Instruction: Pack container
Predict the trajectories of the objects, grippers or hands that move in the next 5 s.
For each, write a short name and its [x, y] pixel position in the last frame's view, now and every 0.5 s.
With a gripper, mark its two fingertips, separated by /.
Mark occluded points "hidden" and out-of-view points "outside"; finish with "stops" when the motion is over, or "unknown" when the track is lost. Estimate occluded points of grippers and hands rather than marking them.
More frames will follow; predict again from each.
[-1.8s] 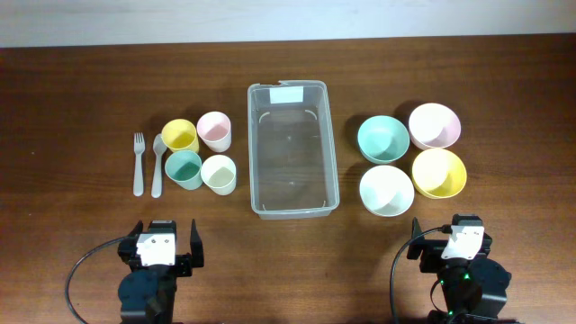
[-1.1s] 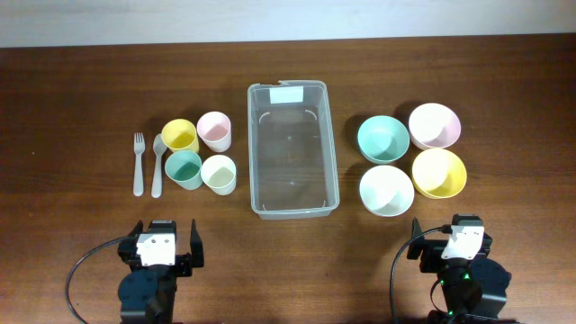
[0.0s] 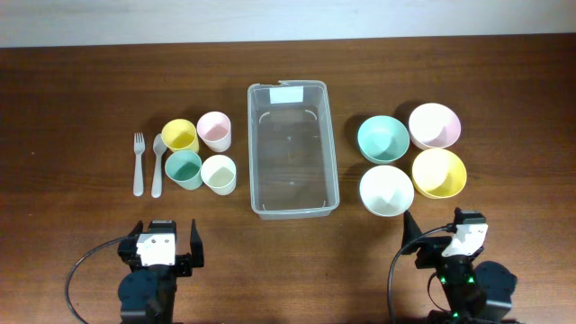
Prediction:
yellow bowl: [439, 174] [439, 174] [439, 174] [439, 174] [439, 176] [368, 142] [296, 108] [288, 110] [280, 113] [277, 115] [284, 121]
robot's right gripper: [407, 211]/[452, 209] [425, 154]/[471, 160] [438, 147]/[474, 167] [446, 176]/[467, 191] [449, 195]/[453, 198] [473, 165]/[473, 165] [317, 107]/[317, 107] [305, 111]/[305, 111] [302, 112]/[302, 112] [299, 115]/[299, 116] [306, 108]/[321, 109]

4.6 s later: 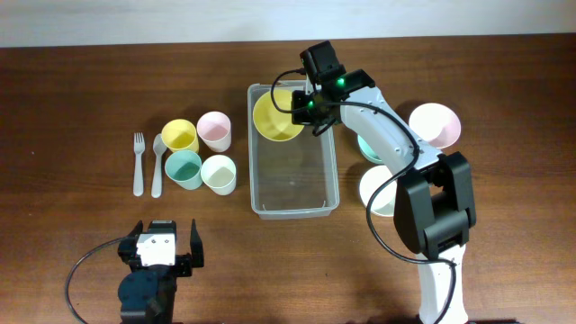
pink bowl: [435, 126] [435, 126] [435, 126] [435, 128] [434, 94] [309, 85] [279, 110] [280, 122] stops
teal bowl: [383, 140] [383, 140] [383, 140] [382, 140] [382, 140] [382, 140] [382, 140] [382, 140] [382, 137] [378, 125] [333, 77]
robot's right gripper: [300, 115]/[300, 115] [330, 86]/[349, 88] [454, 106]/[471, 115] [446, 139]/[446, 140] [457, 124]/[457, 124] [323, 88]/[323, 88] [299, 107]/[300, 107] [351, 69]/[360, 71] [405, 130]/[418, 136] [391, 141]/[391, 141] [342, 86]/[342, 86]

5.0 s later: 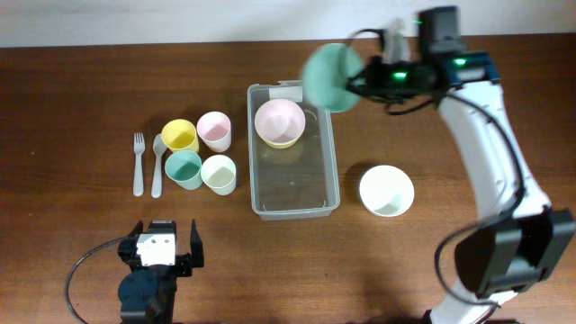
teal bowl: [333, 77] [283, 103] [280, 118] [280, 121] stops
white bowl: [386, 191] [386, 191] [386, 191] [386, 191] [386, 191] [387, 179] [338, 124] [288, 105] [278, 117] [279, 120] [281, 121]
robot's right gripper: [342, 86]/[342, 86] [305, 102]/[305, 102] [308, 101]/[318, 102] [412, 138]/[427, 143] [400, 184]/[424, 190] [393, 196]/[394, 196] [387, 94]/[387, 94] [293, 106]/[293, 106] [289, 108]/[301, 108] [396, 78]/[411, 82] [291, 118]/[291, 118]

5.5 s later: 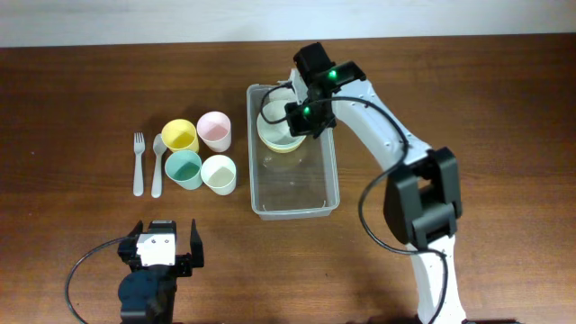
yellow cup: [181, 138] [181, 138] [181, 138] [181, 138] [181, 138] [181, 138] [181, 138] [181, 138] [177, 124] [237, 133] [303, 144]
robot's left gripper: [143, 223]/[192, 222] [143, 223]/[192, 222] [149, 219]/[197, 220] [139, 199]/[191, 200] [132, 121]/[177, 115] [150, 145]/[185, 136] [150, 133]/[183, 123] [156, 141]/[177, 134] [163, 127]/[165, 127] [165, 87]/[166, 87] [286, 138]/[289, 140]
robot's right gripper: [295, 129]/[295, 129] [451, 69]/[454, 70] [468, 68]/[505, 95] stops

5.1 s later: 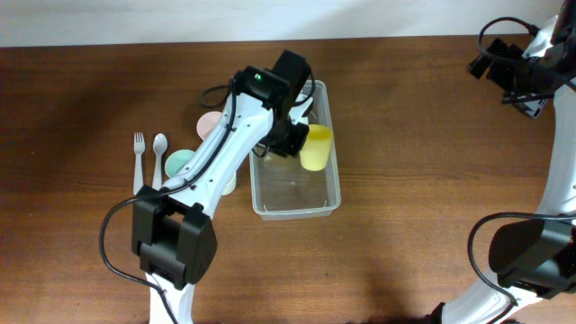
yellow cup: [316, 147] [299, 167] [283, 187] [289, 184] [286, 184] [284, 184] [282, 178] [282, 168] stops
robot's left gripper: [285, 148]/[288, 149] [282, 154]/[286, 156] [271, 178]/[283, 183] [287, 178]/[300, 188] [291, 161]/[308, 172] [280, 170]/[296, 181] [277, 173]/[293, 185] [279, 176]/[293, 189] [272, 172]/[285, 182] [300, 176]/[314, 187] [286, 166]/[300, 175]

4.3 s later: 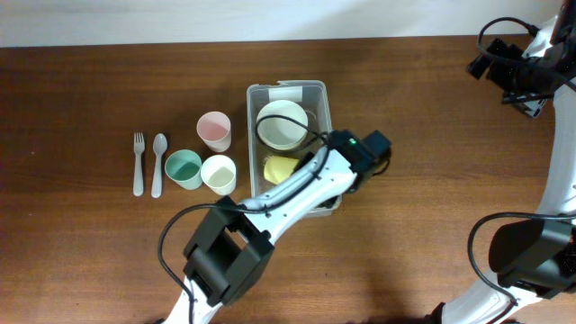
yellow cup: [284, 170] [282, 168] [279, 165] [280, 164] [300, 165] [305, 150] [311, 152] [314, 156] stops
pink cup: [214, 131] [214, 131] [214, 131] [214, 131] [214, 131] [214, 131] [214, 131] [214, 131] [214, 131] [214, 131] [206, 122]
robot's left gripper: [293, 177]/[307, 188] [293, 171]/[307, 181] [281, 160]/[291, 166] [277, 158]/[278, 159] [282, 159]/[282, 159] [294, 145]/[294, 145] [297, 142]/[297, 142] [298, 150]/[303, 152] [207, 88]/[257, 93] [174, 116]/[210, 111] [203, 130]/[203, 130]

